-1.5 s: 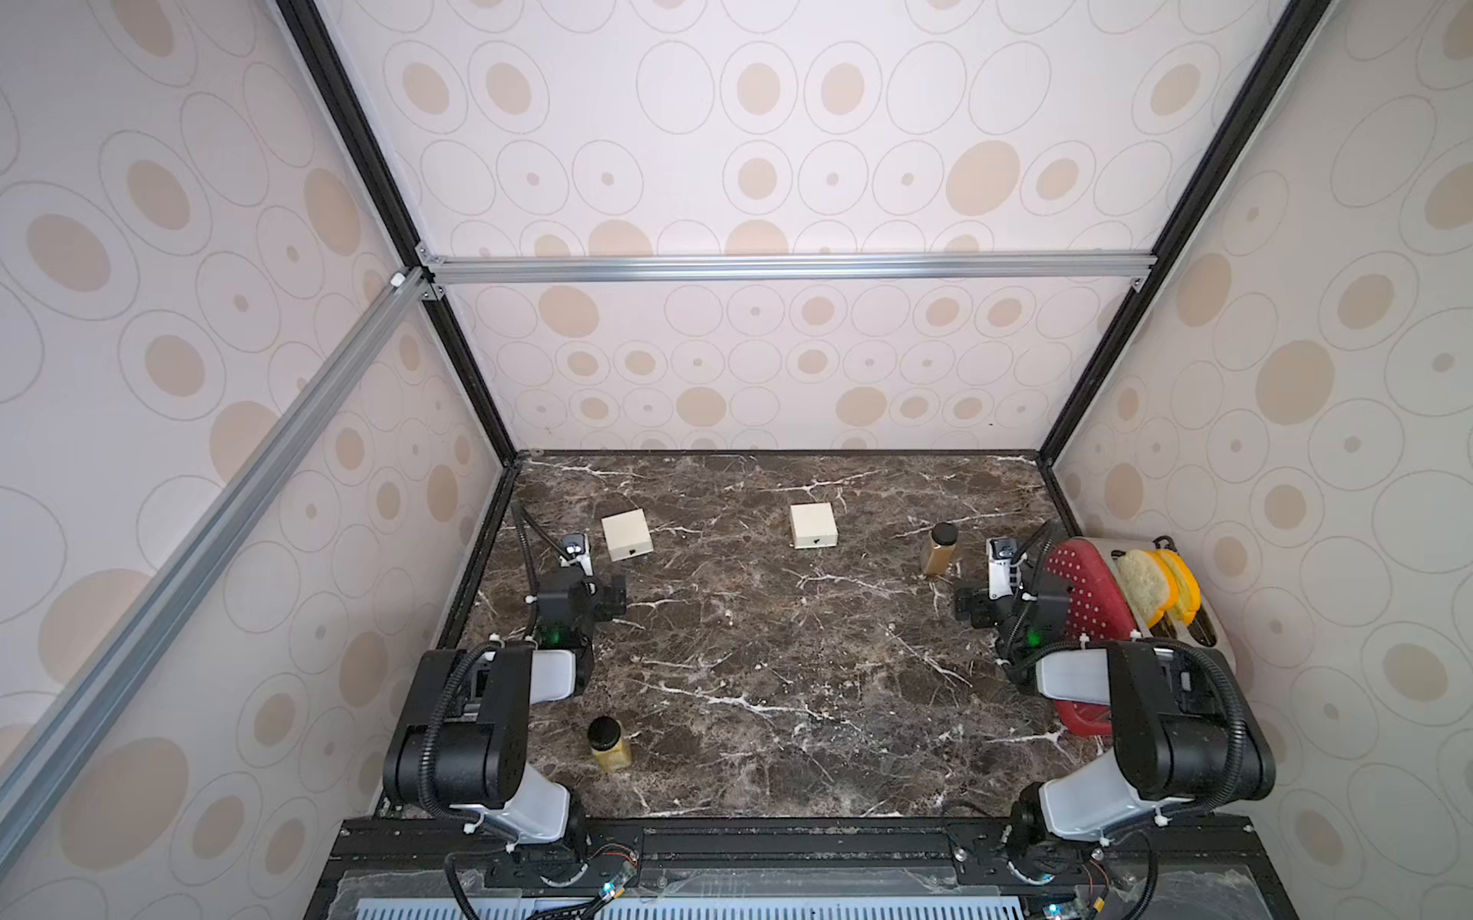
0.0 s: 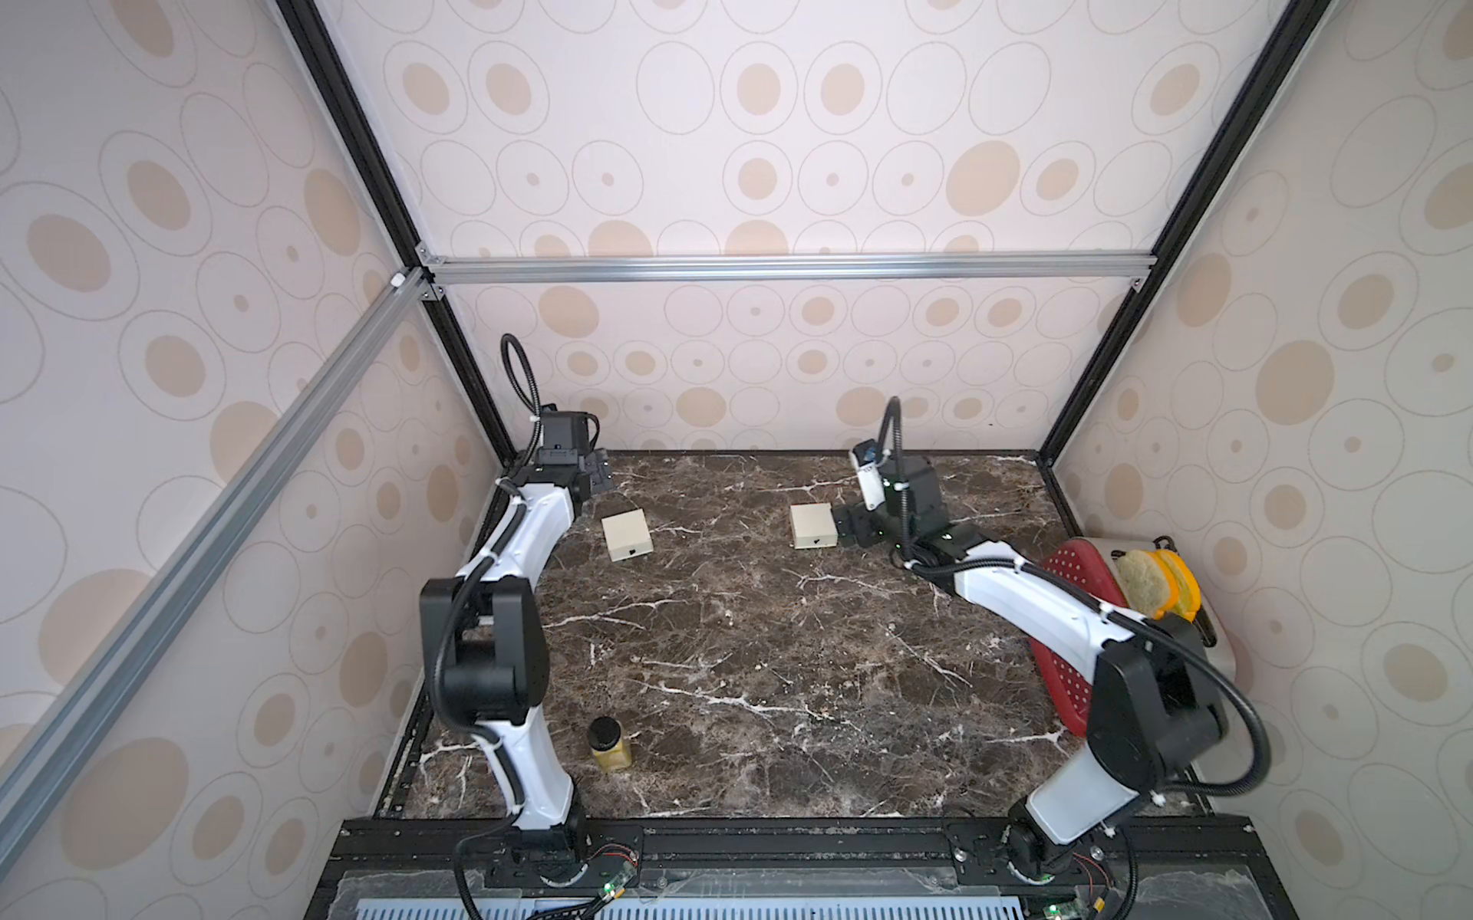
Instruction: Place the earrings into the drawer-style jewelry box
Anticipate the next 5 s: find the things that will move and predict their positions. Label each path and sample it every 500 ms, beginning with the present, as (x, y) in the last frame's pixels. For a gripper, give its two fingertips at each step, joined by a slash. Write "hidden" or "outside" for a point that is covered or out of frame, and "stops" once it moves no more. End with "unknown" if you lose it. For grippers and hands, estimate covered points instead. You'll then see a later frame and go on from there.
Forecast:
cream drawer-style jewelry box: (626, 536) (627, 536) (628, 536) (660, 552) (688, 563) stops
left gripper: (608, 469)/(608, 485) (629, 481)/(629, 496) (651, 492)/(651, 506) (673, 515)/(654, 533) (704, 541)/(681, 555) (704, 534)/(679, 548) (701, 537)/(676, 552) (698, 540)/(673, 556) (694, 547)/(677, 566) stops
right gripper: (838, 515)/(840, 534) (814, 528)/(819, 547) (789, 540)/(799, 561) (791, 548)/(800, 569) (782, 550)/(793, 572) (760, 550)/(769, 568) (744, 550)/(752, 566) (728, 550)/(735, 564) (722, 554)/(727, 567) stops

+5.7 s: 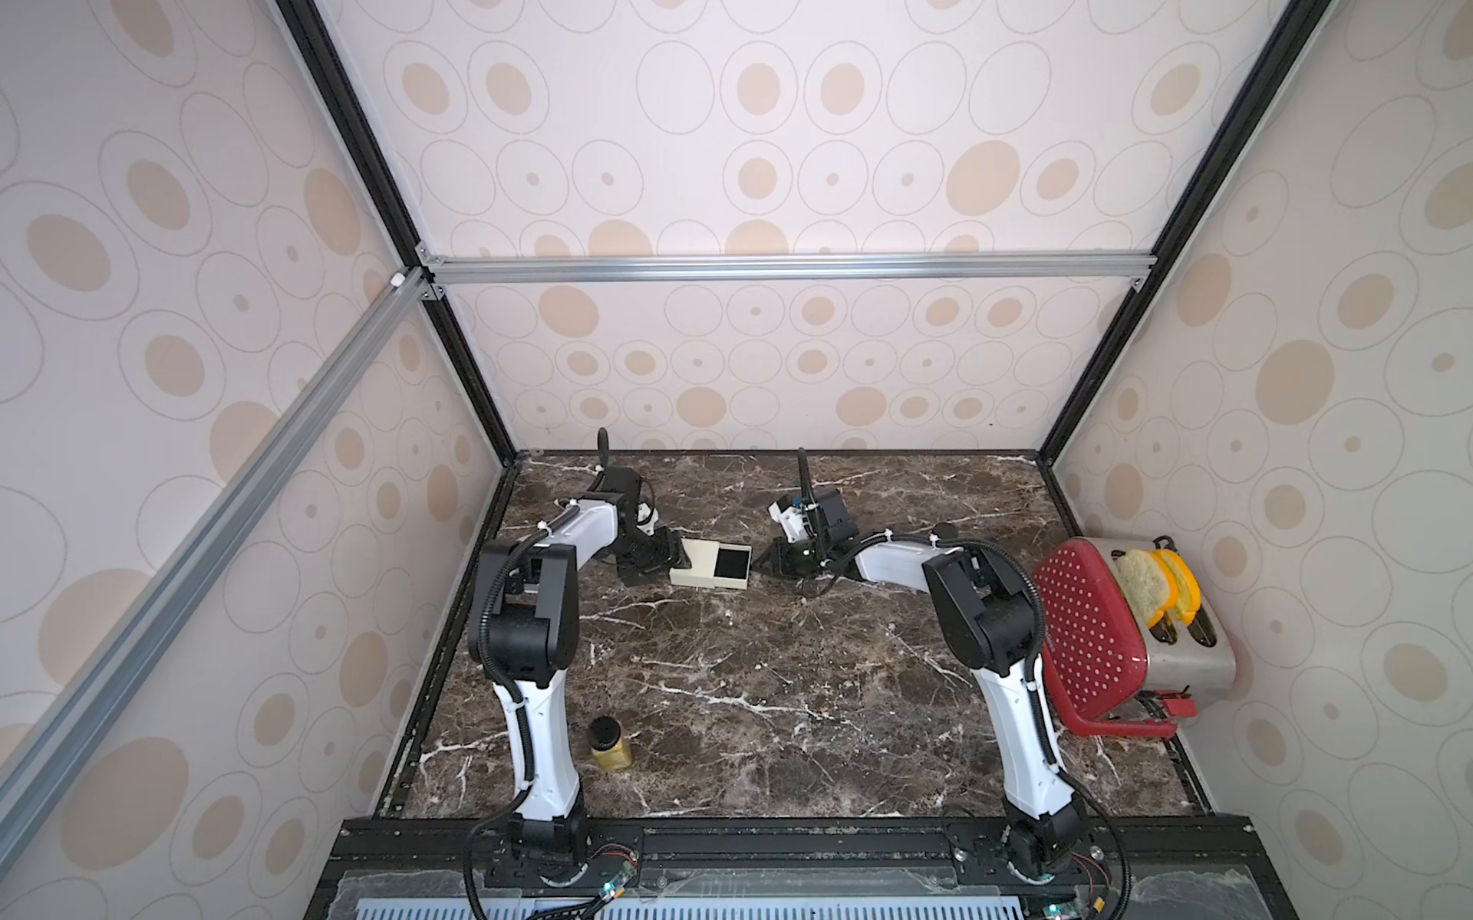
left gripper: (686, 550)/(677, 573) (686, 550)/(677, 573) (686, 550)/(677, 573) (687, 550)/(678, 572) (691, 553)/(682, 572) (691, 568)/(684, 580) (688, 581)/(684, 589) stops
right gripper: (753, 563)/(753, 570) (757, 563)/(757, 570) (758, 563)/(758, 570) (760, 563)/(760, 571) (759, 565)/(763, 578) (746, 593)/(755, 605) (719, 607)/(732, 619) (717, 613)/(730, 627) stops

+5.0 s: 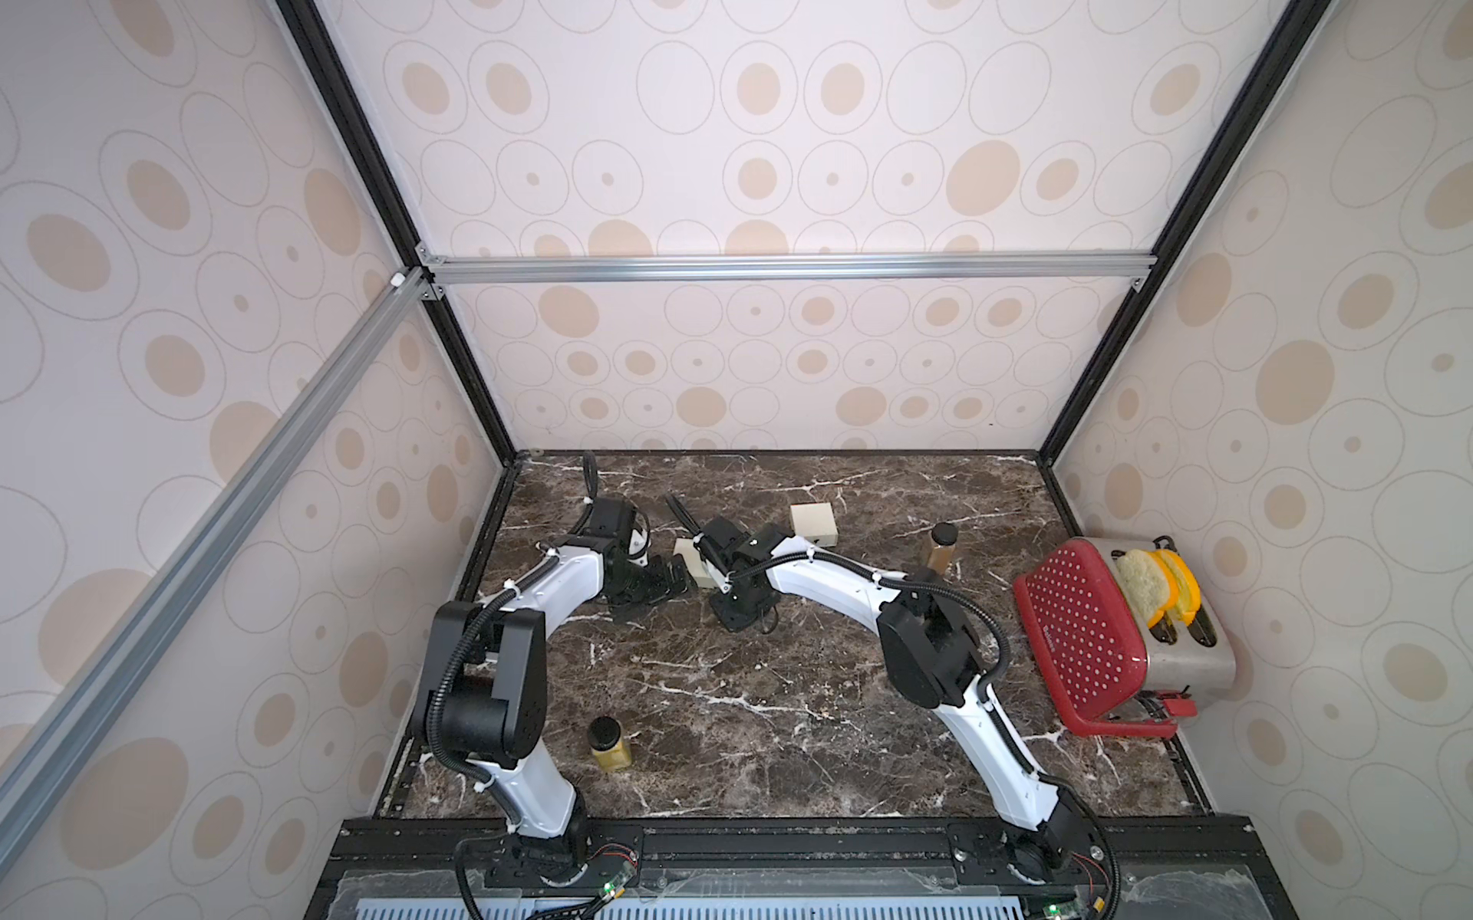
left gripper: (688, 582)/(684, 589) (688, 582)/(684, 589) (691, 580)/(686, 586) (699, 569)/(695, 578) (714, 555)/(712, 564) (729, 565)/(727, 575) (743, 577)/(741, 585) (751, 579)/(749, 586) (753, 577)/(750, 584) (750, 571)/(748, 578) (747, 565)/(744, 572)
right gripper: (723, 621)/(727, 626) (723, 621)/(727, 626) (730, 628)/(734, 632) (736, 628)/(741, 633) (742, 609)/(746, 616) stops

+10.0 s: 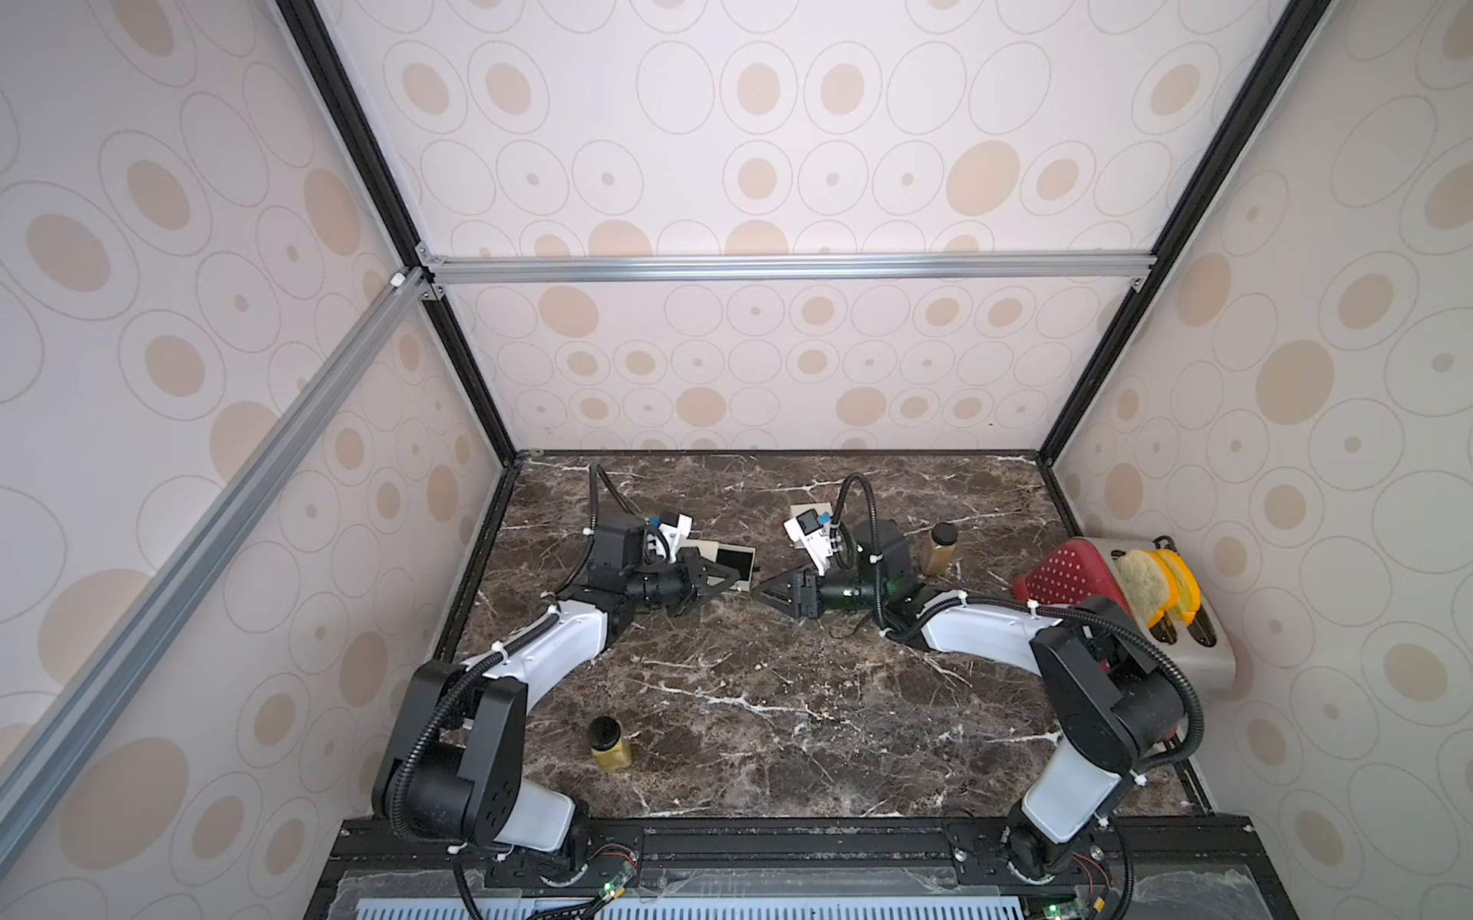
right gripper: (750, 582)/(753, 596) (758, 587)/(760, 603) (753, 599)/(755, 616) (734, 586)/(734, 598) (735, 576)/(735, 588) (736, 574)/(736, 585) stops

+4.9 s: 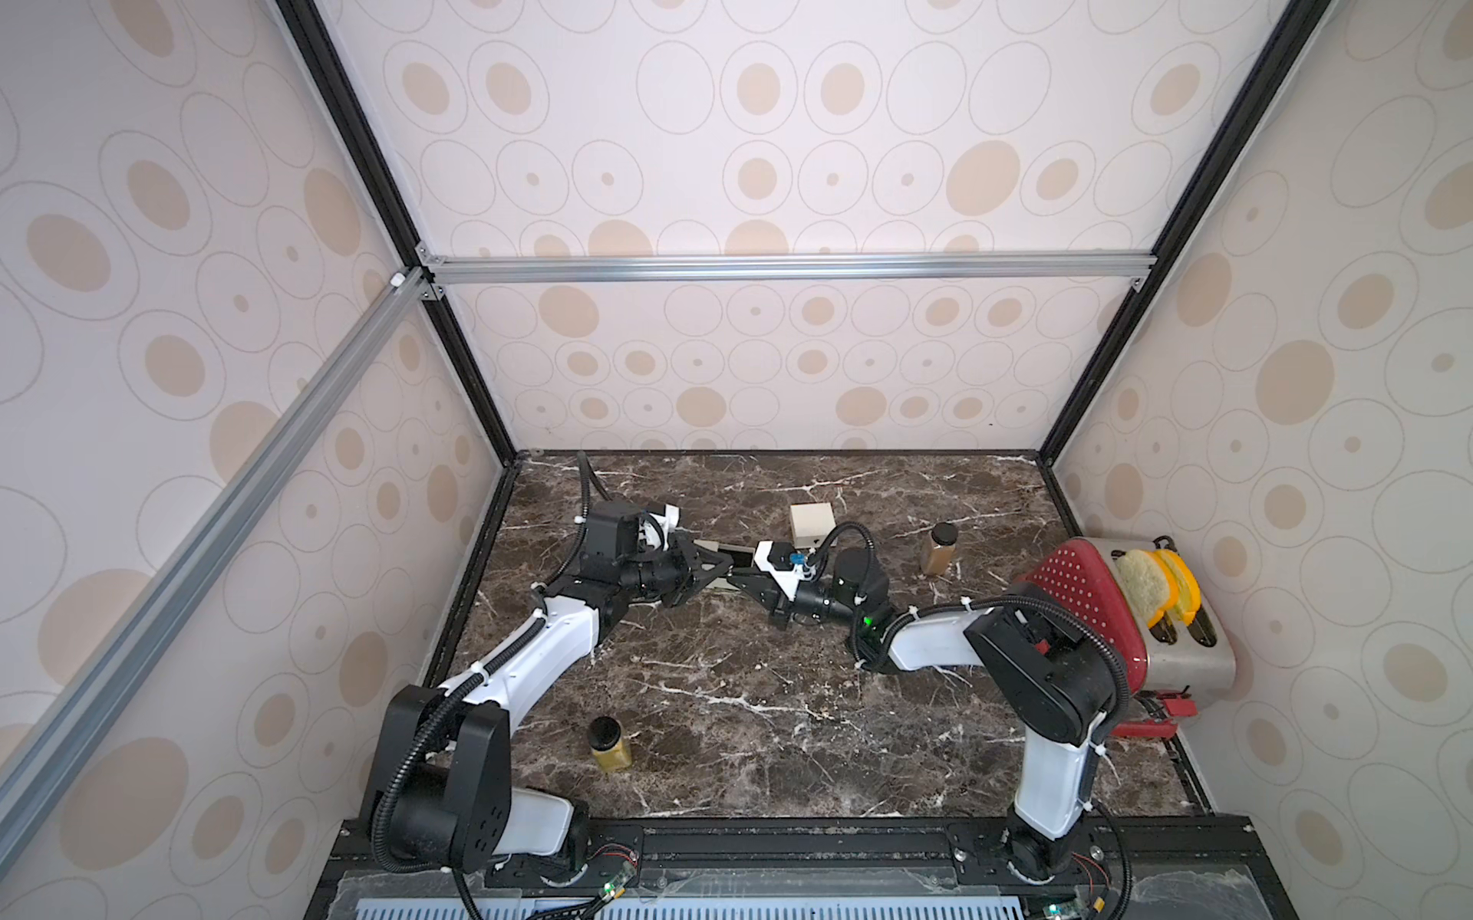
cream drawer-style jewelry box: (711, 563) (711, 563) (711, 563) (711, 563) (712, 564) (714, 568) (718, 577) (726, 587) (730, 595) stops
left gripper: (730, 559)/(727, 568) (746, 552)/(743, 561) (738, 512)/(736, 523) (702, 529)/(698, 538) (692, 501)/(687, 513) (719, 519)/(710, 529) (728, 533)/(716, 544) (750, 540)/(738, 551) (760, 547)/(748, 558) (756, 542)/(744, 554) (739, 527)/(727, 538)
right gripper: (730, 568)/(727, 577) (732, 568)/(732, 577) (746, 562)/(749, 574) (757, 538)/(767, 552) (745, 537)/(756, 551) (755, 547)/(766, 561) (766, 556)/(777, 570) (771, 561)/(782, 575) stops

